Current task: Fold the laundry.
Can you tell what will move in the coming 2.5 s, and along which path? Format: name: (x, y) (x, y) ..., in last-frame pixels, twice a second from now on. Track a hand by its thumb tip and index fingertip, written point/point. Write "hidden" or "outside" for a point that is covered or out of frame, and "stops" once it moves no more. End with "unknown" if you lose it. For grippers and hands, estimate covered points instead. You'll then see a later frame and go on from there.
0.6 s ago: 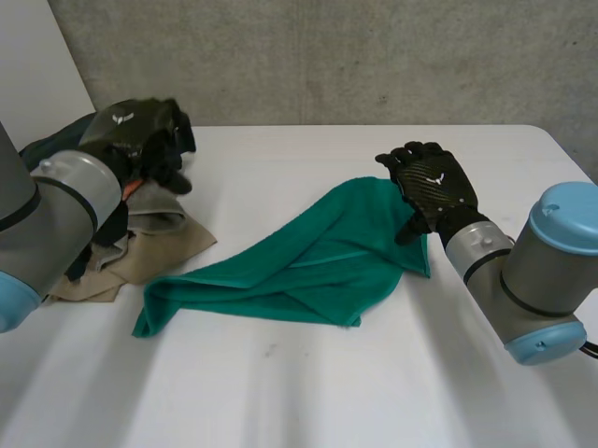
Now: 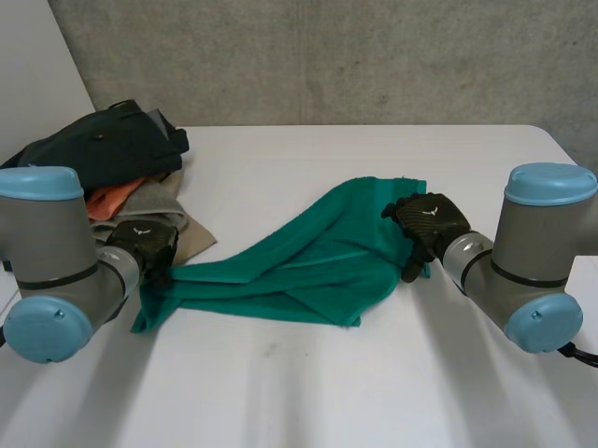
green towel: (311, 259) (268, 244) (257, 222) (313, 257) (325, 78) (335, 162)
left robot hand: (164, 284)/(171, 263) (166, 181)/(177, 161) (187, 125)/(190, 103) (179, 216)/(192, 199) outside (213, 224)/(225, 199)
right robot hand: (407, 278)/(383, 215) (394, 268)/(377, 217) (387, 259)/(379, 233) (520, 228)/(491, 205) outside (499, 219)/(486, 198)

